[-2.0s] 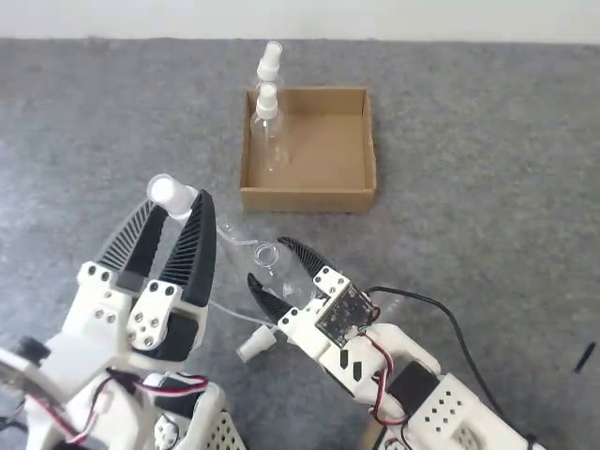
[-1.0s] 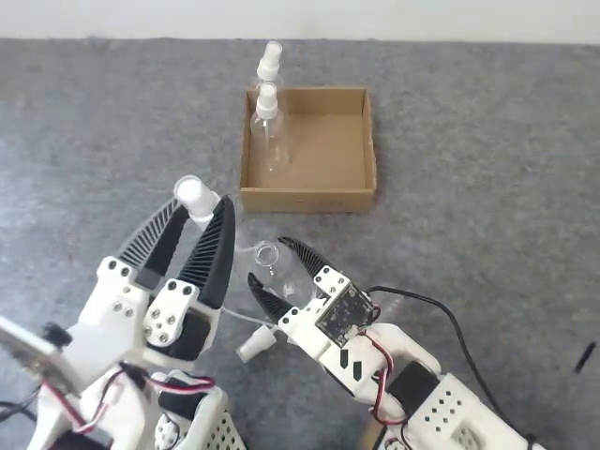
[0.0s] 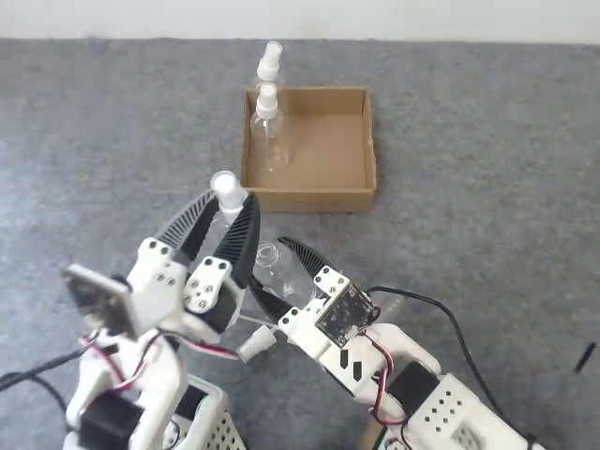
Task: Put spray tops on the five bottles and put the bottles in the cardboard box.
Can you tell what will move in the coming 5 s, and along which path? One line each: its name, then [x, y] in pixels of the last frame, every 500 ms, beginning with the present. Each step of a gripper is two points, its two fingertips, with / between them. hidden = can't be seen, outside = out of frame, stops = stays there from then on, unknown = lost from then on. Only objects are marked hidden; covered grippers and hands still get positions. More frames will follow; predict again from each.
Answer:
white spray top: [231, 197] [241, 211] [252, 224] [261, 235] [260, 236] [260, 239] [267, 239] [272, 243] [287, 251] [285, 254] [288, 250]
left gripper: [214, 190]/[253, 193] [222, 195]/[267, 204] [230, 200]/[281, 215] [220, 200]/[277, 216] [159, 188]/[211, 185] [187, 190]/[208, 190] [222, 200]/[245, 204] [225, 203]/[246, 207] [240, 210]/[259, 217] [200, 206]/[220, 209] [124, 213]/[145, 212]
right gripper: [249, 273]/[278, 238] [252, 270]/[281, 236] [255, 268]/[284, 234] [257, 266]/[287, 233] [256, 266]/[285, 234] [254, 269]/[282, 236] [255, 269]/[283, 235] [256, 268]/[286, 234] [259, 266]/[290, 233] [259, 263]/[288, 233] [265, 260]/[293, 231]

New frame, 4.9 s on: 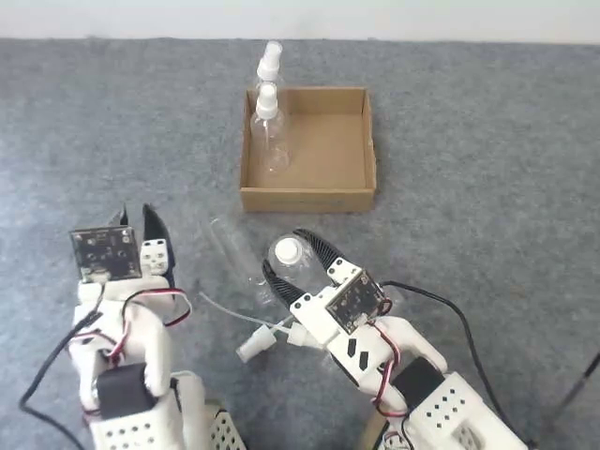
white spray top: [288, 250] [290, 245] [279, 206] [264, 157] [258, 124] [254, 108] [254, 117] [257, 124] [262, 126] stops
clear plastic bottle: [285, 267] [294, 266] [289, 234] [276, 191] [270, 161] [267, 147] [268, 155] [269, 159] [273, 161] stops
left gripper: [125, 204]/[146, 203] [123, 223]/[143, 220] stops
right gripper: [264, 260]/[293, 231] [270, 261]/[300, 232] [259, 230]/[293, 201] [243, 184]/[281, 156] [239, 148]/[277, 125] [238, 132]/[276, 113] [243, 145]/[282, 125] [246, 152]/[286, 131] [249, 154]/[290, 133] [251, 156]/[293, 135] [251, 157]/[307, 131]

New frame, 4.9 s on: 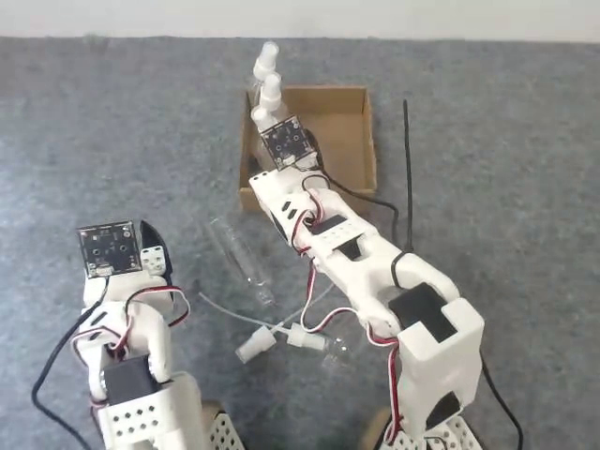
clear plastic bottle: [240, 257] [240, 257] [240, 257] [240, 257] [240, 257] hidden hidden hidden [243, 247] [261, 214] [295, 208]
left gripper: [124, 223]/[142, 220] [124, 223]/[142, 220] [124, 223]/[142, 220] [113, 227]/[132, 223] [100, 231]/[118, 226] [82, 236]/[99, 230] stops
right gripper: [250, 156]/[306, 129] [254, 163]/[310, 136] [265, 172]/[319, 146] [284, 179]/[337, 154] [249, 240]/[296, 204] [217, 271]/[259, 234] [220, 275]/[261, 239] [226, 269]/[256, 242] [225, 261]/[260, 238] [241, 227]/[279, 210] [272, 218]/[314, 209]

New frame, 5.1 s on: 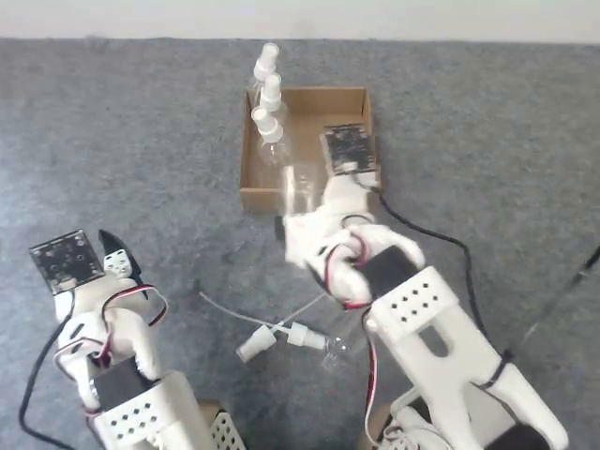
clear plastic bottle: [302, 208] [374, 210] [390, 223] [395, 226] [375, 246] [380, 258] stops
right gripper: [278, 217]/[322, 211] [367, 198]/[399, 218] [386, 208]/[403, 236] [391, 209]/[404, 241] [389, 205]/[406, 251] [391, 205]/[409, 250] [388, 217]/[428, 246] [387, 231]/[435, 233] [392, 248]/[432, 222] [394, 258]/[421, 217] [383, 274]/[393, 227]

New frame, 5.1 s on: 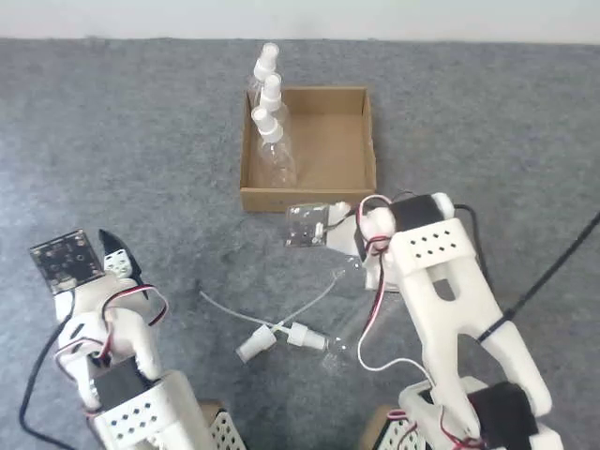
clear plastic bottle: [380, 258] [380, 258] [380, 259] [382, 258] [407, 252] [424, 249] [430, 248] [430, 249] [429, 247] [421, 233] [391, 217]
right gripper: [381, 278]/[386, 230] [377, 283]/[378, 236] [377, 281]/[377, 241] [380, 276]/[379, 244] [398, 268]/[410, 237] [413, 264]/[432, 236] [418, 263]/[437, 235] [419, 264]/[435, 236] [418, 262]/[433, 233] [402, 250]/[423, 221] [360, 236]/[392, 208]

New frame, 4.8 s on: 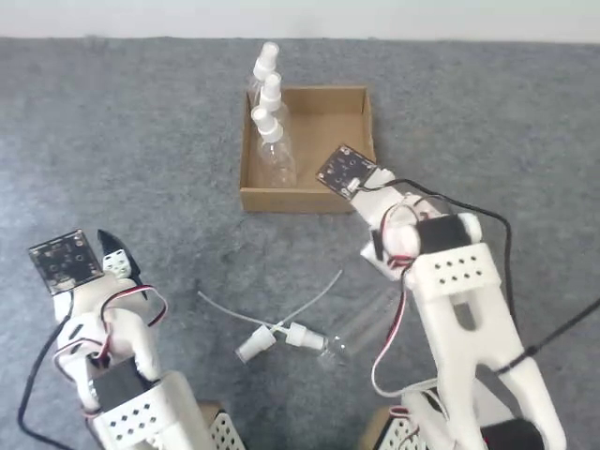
clear plastic bottle: [409, 220] [364, 212] [380, 223] [403, 216] [431, 204] [472, 196] [483, 195] stops
white spray top: [287, 331] [287, 331] [287, 331] [287, 331] [287, 331] [287, 331] [287, 331] [287, 331] [287, 329] [286, 307] [285, 310]
left gripper: [81, 236]/[98, 230] [82, 236]/[99, 230] [82, 236]/[99, 230] [101, 232]/[120, 228] [180, 230]/[200, 233] [230, 256]/[247, 275] [262, 291]/[270, 321] [274, 311]/[276, 341] [276, 317]/[278, 337] [260, 298]/[266, 312] [246, 293]/[257, 308]
right gripper: [382, 239]/[409, 211] [328, 231]/[367, 204] [350, 231]/[392, 210] [375, 217]/[419, 205] [405, 203]/[451, 199] [445, 188]/[492, 192] [458, 185]/[503, 193] stops

